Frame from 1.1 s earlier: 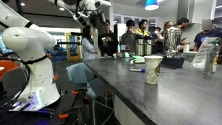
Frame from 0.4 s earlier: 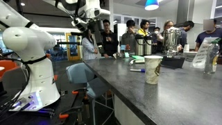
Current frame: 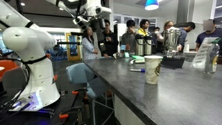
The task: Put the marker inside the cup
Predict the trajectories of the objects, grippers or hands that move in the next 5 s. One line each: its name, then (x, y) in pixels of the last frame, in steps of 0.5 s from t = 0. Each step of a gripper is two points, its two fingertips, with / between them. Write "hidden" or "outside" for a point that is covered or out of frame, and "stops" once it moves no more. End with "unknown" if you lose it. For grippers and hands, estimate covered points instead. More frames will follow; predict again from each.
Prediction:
blue-capped marker: (138, 70) (138, 70) (138, 70) (138, 70) (138, 70) (139, 65) (140, 56) (138, 49) (136, 43) (141, 42) (150, 41)
gripper: (104, 51)/(105, 51) (114, 53)/(114, 53) (127, 61)/(127, 59) (134, 70)/(134, 67) (135, 71)/(135, 69) (138, 71)/(138, 70) (141, 60)/(140, 59) (132, 51)/(131, 51) (131, 43)/(130, 44) (137, 39)/(135, 41) (150, 38)/(145, 40)

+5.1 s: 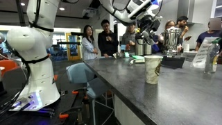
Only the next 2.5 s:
blue-capped marker: (151, 41) (153, 46) (149, 52) hidden hidden hidden
gripper: (151, 38)/(146, 40) (155, 42)/(150, 44) (151, 48)/(147, 49) (155, 45)/(145, 49) (157, 37)/(141, 45) (148, 33)/(134, 39)

